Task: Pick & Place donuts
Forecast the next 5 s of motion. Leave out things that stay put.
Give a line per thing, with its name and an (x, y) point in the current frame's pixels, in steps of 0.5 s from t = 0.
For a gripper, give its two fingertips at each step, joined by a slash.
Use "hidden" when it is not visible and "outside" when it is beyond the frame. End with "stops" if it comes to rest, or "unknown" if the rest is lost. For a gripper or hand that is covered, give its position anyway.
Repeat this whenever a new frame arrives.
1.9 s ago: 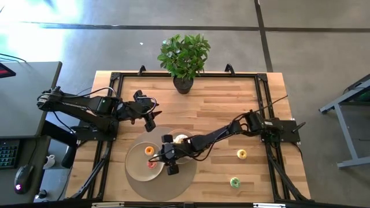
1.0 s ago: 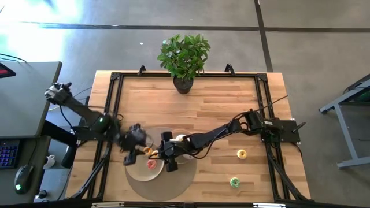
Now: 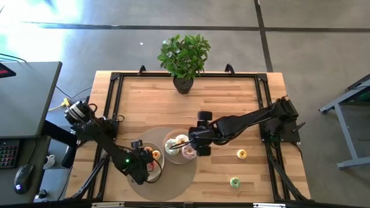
small donut with pink icing and tan underside: (148, 151) (149, 146) (150, 144) (152, 143) hidden hidden hidden hidden (156, 160) (158, 163) (159, 164)
robot's left gripper: (146, 154)/(146, 160) (147, 149)/(148, 153) (148, 146)/(148, 148) (150, 144)/(151, 149) (151, 146)/(151, 147) (154, 146)/(154, 146) (154, 156)/(154, 156) (152, 161)/(152, 161) (156, 164)/(156, 164) (157, 166)/(157, 166) (159, 166)/(159, 166)
robot's right gripper: (196, 135)/(196, 128) (198, 132)/(199, 128) (199, 134)/(199, 130) (199, 135)/(199, 131) (199, 135)/(199, 131) (199, 135)/(199, 131) (198, 135)/(199, 131) (178, 152)/(177, 148) (165, 159)/(161, 150) (162, 165)/(157, 157) (164, 168)/(159, 161)

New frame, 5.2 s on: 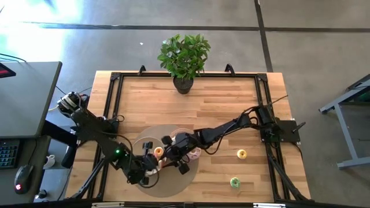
small donut with pink icing and tan underside: (160, 164) (159, 155) (159, 146) (157, 143) (152, 142) (151, 142) stops
robot's left gripper: (161, 163)/(161, 163) (160, 157)/(160, 159) (156, 153)/(158, 160) (151, 146)/(153, 152) (149, 140)/(152, 146) stops
robot's right gripper: (163, 168)/(159, 162) (161, 158)/(160, 157) (160, 142)/(160, 141) (157, 144)/(157, 144) (153, 143)/(153, 142) (153, 149)/(153, 144) (153, 144)/(152, 138) (162, 156)/(161, 150) (161, 156)/(160, 151) (161, 154)/(160, 151) (154, 158)/(154, 158)

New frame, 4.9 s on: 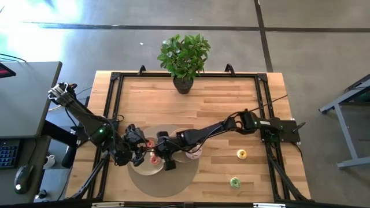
small donut with green icing and tan underside: (154, 154) (151, 157) (152, 156) (153, 156) (153, 158) (150, 158) (147, 155) (143, 151) hidden hidden hidden
robot's left gripper: (149, 141)/(151, 147) (147, 151)/(148, 158) (147, 158)/(147, 165) (150, 156)/(150, 162) (150, 155)/(151, 161) (151, 157)/(151, 160) (150, 160)/(150, 160) (143, 155)/(143, 155) (146, 160)/(146, 160) stops
robot's right gripper: (156, 155)/(156, 154) (153, 159)/(153, 159) (154, 157)/(154, 157) (154, 158)/(154, 158) (155, 159)/(155, 159) (152, 157)/(152, 157) (161, 157)/(159, 153) (174, 145)/(172, 139) (178, 141)/(176, 135) stops

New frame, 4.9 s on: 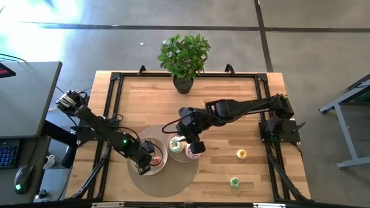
robot's left gripper: (147, 160)/(147, 161) (141, 154)/(143, 159) (141, 149)/(143, 156) (157, 142)/(159, 148) (158, 140)/(159, 145) (158, 139)/(160, 145) (160, 140)/(162, 145) stops
robot's right gripper: (180, 141)/(178, 135) (180, 141)/(178, 135) (182, 141)/(180, 135) (218, 143)/(218, 137) (239, 147)/(240, 142) (241, 154)/(242, 149) (240, 152)/(239, 146) (242, 155)/(241, 146) (243, 159)/(242, 150) (243, 158)/(242, 150) (242, 156)/(241, 147)

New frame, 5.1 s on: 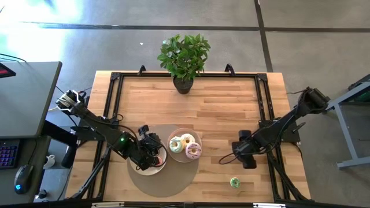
small yellow donut: hidden hidden hidden (194, 144) (163, 149) (155, 151) (156, 152) (157, 153) hidden hidden (157, 150)
robot's left gripper: (161, 140)/(163, 146) (161, 141)/(162, 147) (161, 141)/(162, 147) (154, 128)/(157, 134) (150, 119)/(152, 125) (151, 122)/(154, 128) (151, 122)/(154, 128) (151, 123)/(153, 129) (152, 124)/(154, 130) (152, 124)/(154, 131) (148, 129)/(150, 135)
robot's right gripper: (242, 157)/(240, 148) (242, 157)/(241, 148) (241, 156)/(240, 154) (192, 143)/(192, 142) (163, 150)/(163, 149) (158, 152)/(158, 149) (157, 152)/(157, 146) (159, 158)/(157, 153) (159, 155)/(158, 150) stops

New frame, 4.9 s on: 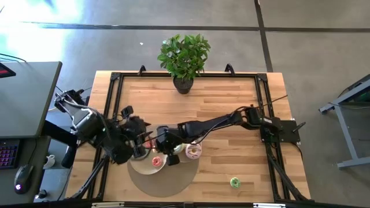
small yellow donut: (156, 150) (160, 153) (162, 155) (160, 154) (158, 153) (157, 154) hidden hidden hidden (156, 154) hidden
robot's left gripper: (151, 126)/(153, 132) (142, 153)/(142, 155) (147, 154)/(148, 155) (156, 153)/(156, 159) (158, 152)/(158, 156) (157, 157)/(157, 157) (151, 153)/(151, 153) (158, 151)/(158, 151) (158, 145)/(159, 147) stops
robot's right gripper: (158, 152)/(158, 151) (164, 156)/(164, 155) (165, 159)/(165, 158) (161, 157)/(161, 156) (159, 154)/(159, 154) (161, 155)/(161, 151) (180, 144)/(180, 140) (189, 144)/(188, 139) (204, 145)/(203, 139) stops

